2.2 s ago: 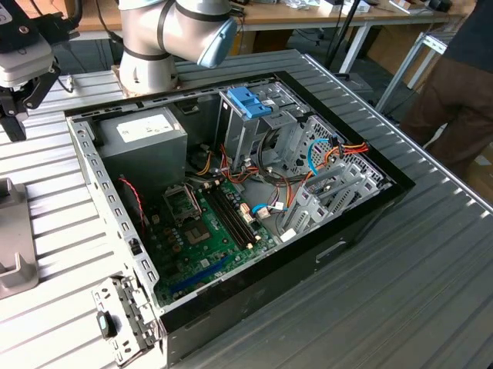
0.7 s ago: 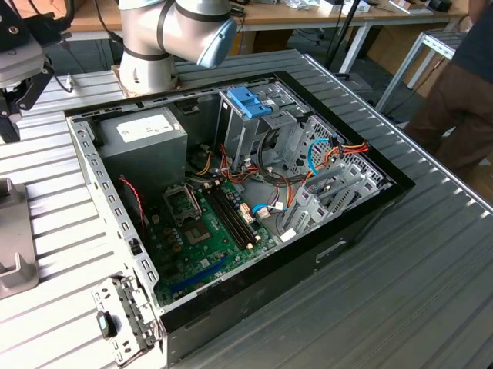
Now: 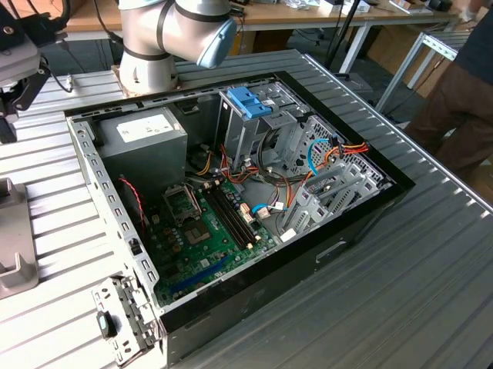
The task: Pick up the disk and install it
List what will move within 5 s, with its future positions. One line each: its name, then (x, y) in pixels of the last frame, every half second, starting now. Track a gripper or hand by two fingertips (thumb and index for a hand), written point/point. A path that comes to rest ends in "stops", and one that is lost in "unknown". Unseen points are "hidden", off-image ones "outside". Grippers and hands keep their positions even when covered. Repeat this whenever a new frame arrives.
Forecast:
hand on the left: (464, 22)/(459, 18) (458, 21)/(453, 17) (453, 26)/(447, 24) (452, 34)/(443, 33) (454, 33)/(445, 33) (459, 25)/(453, 23) outside outside outside outside (479, 31)/(474, 27)
gripper: (19, 144)/(19, 144) (16, 144)/(16, 144) (15, 145)/(14, 145) (10, 146)/(10, 146) outside outside outside outside outside outside outside

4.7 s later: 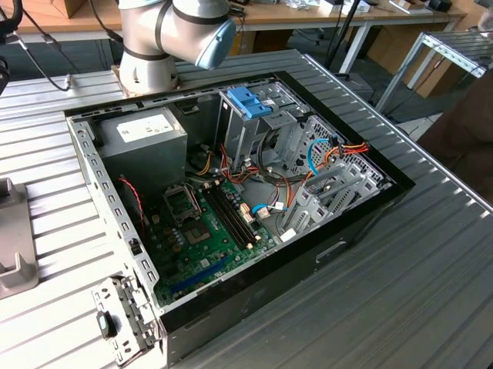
hand on the left: outside (479, 31)/(474, 27) (475, 27)/(469, 24) (473, 17)/(468, 14) (475, 11)/(469, 10) (483, 45)/(479, 44) outside outside outside outside outside

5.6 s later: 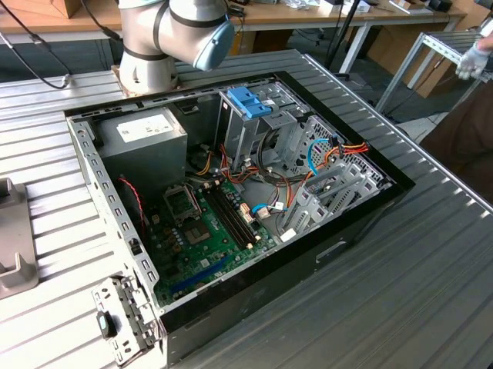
hand on the left: (474, 77)/(461, 78) outside outside (459, 110)/(451, 115) (459, 111)/(451, 115) (450, 109)/(441, 112) (451, 112)/(442, 115) (452, 114)/(445, 118) (454, 116)/(449, 119) (458, 113)/(453, 115) (456, 110)/(449, 111)
hand on the right: outside outside outside outside outside outside (482, 91)/(488, 97) (483, 93)/(488, 98) (479, 95)/(482, 98) (455, 91)/(453, 97) (459, 93)/(459, 100)

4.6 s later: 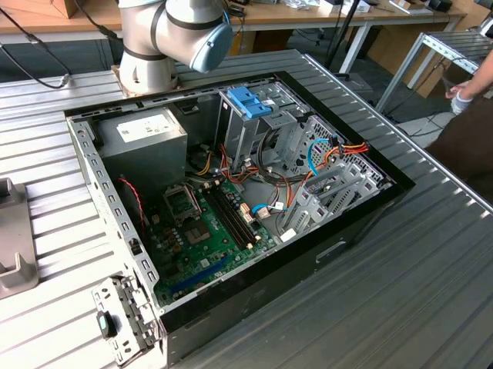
hand on the left: (458, 112)/(454, 115) (455, 110)/(448, 110) (452, 105)/(444, 104) (450, 102)/(441, 103) (449, 107)/(439, 108) (447, 112)/(437, 111) (448, 113)/(440, 112) (455, 109)/(447, 109) (455, 104)/(448, 104) (459, 109)/(451, 109) (459, 115)/(452, 116)
hand on the right: (451, 90)/(447, 97) (461, 94)/(462, 100) (467, 95)/(471, 102) (466, 94)/(470, 101) (464, 97)/(471, 101) (462, 100)/(465, 106) (461, 103)/(460, 110) (465, 101)/(462, 109) (476, 96)/(479, 100) outside outside

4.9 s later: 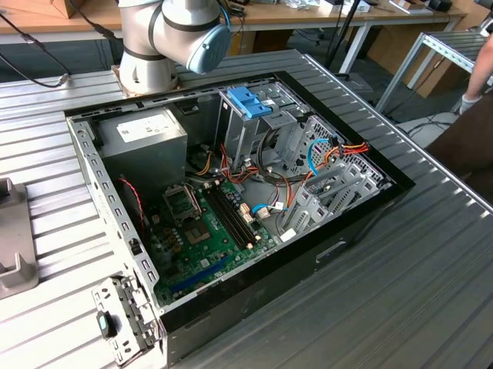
hand on the left: (462, 114)/(455, 115) (448, 119)/(438, 119) (451, 113)/(447, 113) (459, 101)/(467, 104) (444, 97)/(452, 98) (430, 96)/(436, 100) (420, 92)/(423, 97) (411, 85)/(408, 91) (412, 100)/(406, 105) (413, 116)/(404, 120) (422, 118)/(413, 122)

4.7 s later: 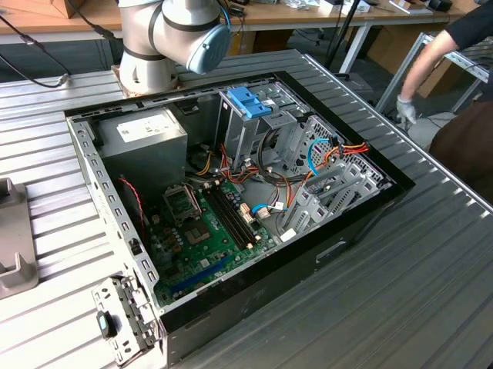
hand on the left: (414, 122)/(404, 126) (427, 115)/(419, 119) (441, 107)/(435, 113) (455, 100)/(450, 106) (469, 92)/(466, 100) (446, 99)/(442, 105) (414, 109)/(409, 112) (382, 119)/(375, 120) outside outside outside

